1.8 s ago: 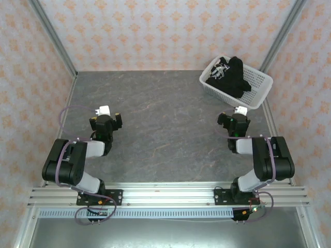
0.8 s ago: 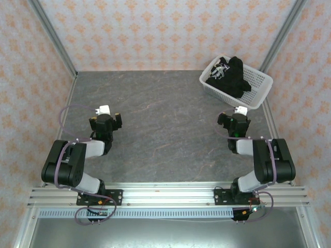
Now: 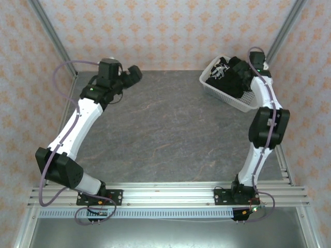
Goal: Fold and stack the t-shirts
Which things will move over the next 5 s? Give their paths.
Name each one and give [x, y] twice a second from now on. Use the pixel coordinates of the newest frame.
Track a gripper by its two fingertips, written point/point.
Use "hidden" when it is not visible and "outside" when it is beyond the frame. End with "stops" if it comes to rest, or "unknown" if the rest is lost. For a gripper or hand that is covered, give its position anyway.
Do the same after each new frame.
black printed t-shirt: [229, 78] [229, 78] [238, 68] [216, 82] [172, 110] [143, 128] [143, 128] [142, 128] [147, 127] [163, 130] [166, 131]
robot's left gripper: [120, 82]/[136, 72] [137, 88]/[154, 81] [130, 94]/[146, 87] [127, 97]/[143, 90] [118, 101]/[135, 94] [115, 133]/[132, 127] [126, 122]/[143, 117] [127, 108]/[139, 104] [121, 101]/[122, 101] [96, 102]/[102, 98] [107, 124]/[121, 118]
robot's right gripper: [239, 69]/[251, 82] [231, 81]/[236, 87] [242, 63]/[243, 63] [258, 20]/[259, 21] [160, 82]/[169, 83] [166, 106]/[179, 109] [179, 120]/[190, 124] [184, 125]/[185, 125] [201, 121]/[201, 121] [221, 125]/[221, 125] [217, 123]/[226, 126]

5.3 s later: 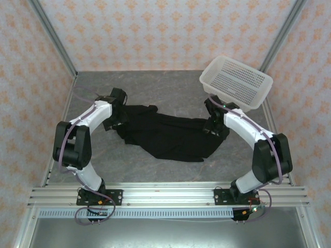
black printed t-shirt: [167, 132] [167, 132] [165, 127] [163, 126] [161, 125] [160, 124] [159, 123] [173, 118] [173, 119] [174, 119] [168, 120]
robot's left gripper: [111, 127]/[123, 123] [118, 120]/[118, 120] [109, 108]/[109, 108] [104, 93]/[104, 93] [88, 100]/[95, 96] [103, 132]/[114, 128] [103, 134]/[108, 133] [108, 129]/[115, 127] [130, 145]/[141, 143] [137, 146]/[138, 146] [101, 129]/[101, 129]
robot's right gripper: [209, 131]/[220, 136] [198, 137]/[199, 137] [205, 117]/[205, 117] [211, 106]/[211, 106] [209, 107]/[209, 107] [194, 115]/[204, 118] [176, 131]/[176, 131] [193, 117]/[193, 117] [191, 117]/[197, 118] [194, 117]/[200, 118] [218, 121]/[224, 124]

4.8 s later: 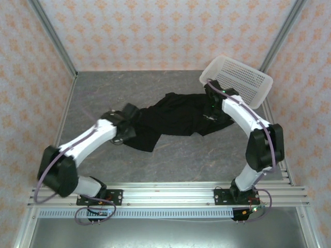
black printed t-shirt: [173, 119] [161, 121] [159, 122] [159, 122] [160, 122] [163, 117] [158, 113] [155, 114] [155, 114] [156, 112] [164, 121]
robot's left gripper: [124, 135]/[124, 135] [94, 132]/[94, 132] [96, 135]/[96, 135] [97, 134]/[97, 134] [95, 134]/[95, 134] [89, 129]/[89, 129] [84, 123]/[84, 123] [86, 124]/[86, 124] [87, 124]/[87, 124] stops
robot's right gripper: [209, 118]/[215, 120] [220, 128]/[225, 130] [213, 125]/[220, 129] [210, 117]/[210, 117] [219, 108]/[219, 108] [213, 87]/[213, 87] [189, 87]/[199, 90] [200, 112]/[210, 117] [203, 114]/[204, 115] [215, 102]/[215, 102] [231, 135]/[231, 135]

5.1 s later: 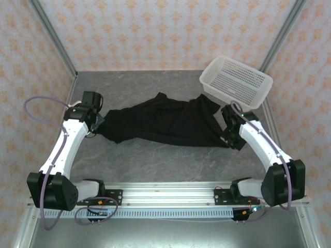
black printed t-shirt: [165, 123] [165, 132] [165, 132] [165, 132] [162, 122] [149, 110] [135, 108] [130, 95] [125, 81] [138, 104] [149, 119]
robot's left gripper: [89, 125]/[89, 125] [92, 134]/[92, 134] [92, 134]/[92, 134] [93, 134]/[93, 134] [92, 124]/[92, 124] [53, 100]/[53, 100] [47, 64]/[47, 64] [50, 22]/[50, 22] [47, 65]/[47, 65] [98, 150]/[98, 150] [101, 156]/[101, 156]
robot's right gripper: [232, 145]/[232, 145] [228, 145]/[236, 151] [213, 159]/[223, 166] [214, 165]/[220, 171] [210, 121]/[210, 121] [217, 79]/[217, 79] [191, 57]/[191, 57] [191, 23]/[191, 23] [200, 30]/[200, 30] [206, 128]/[206, 128] [215, 151]/[215, 151]

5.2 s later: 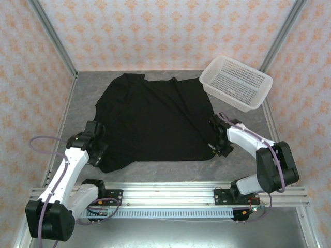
robot's left gripper: [99, 155]/[99, 155] [85, 155]/[85, 155] [85, 154]/[85, 154] [85, 155]/[85, 155] [84, 158]/[84, 158] [80, 168]/[80, 168] [93, 144]/[93, 144] [89, 121]/[89, 121] [94, 110]/[94, 110] [95, 107]/[95, 107] [98, 103]/[98, 103]
robot's right gripper: [217, 153]/[217, 153] [210, 151]/[210, 151] [213, 157]/[218, 160] [218, 163]/[223, 168] [220, 167]/[220, 167] [216, 169]/[216, 169] [218, 157]/[218, 157] [217, 138]/[217, 138] [216, 129]/[216, 129] [214, 126]/[214, 126] [214, 126]/[214, 126]

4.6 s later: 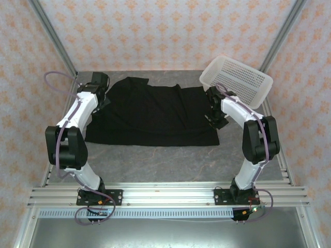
black printed t-shirt: [152, 115] [152, 115] [152, 115] [148, 118] [141, 123] stops
robot's left gripper: [96, 106]/[96, 106] [99, 103]/[99, 103] [87, 111]/[95, 106] [98, 128]/[98, 127] [83, 148]/[83, 147] [83, 125]/[86, 120] [98, 154]/[104, 144] [99, 147]/[104, 137] [102, 136]/[104, 133] [107, 125]/[107, 125] [116, 118]/[116, 118]
robot's right gripper: [214, 126]/[214, 126] [215, 125]/[215, 125] [214, 120]/[221, 126] [207, 136]/[210, 138] [198, 136]/[202, 138] [201, 135]/[209, 139] [190, 124]/[200, 129] [186, 126]/[196, 131] stops

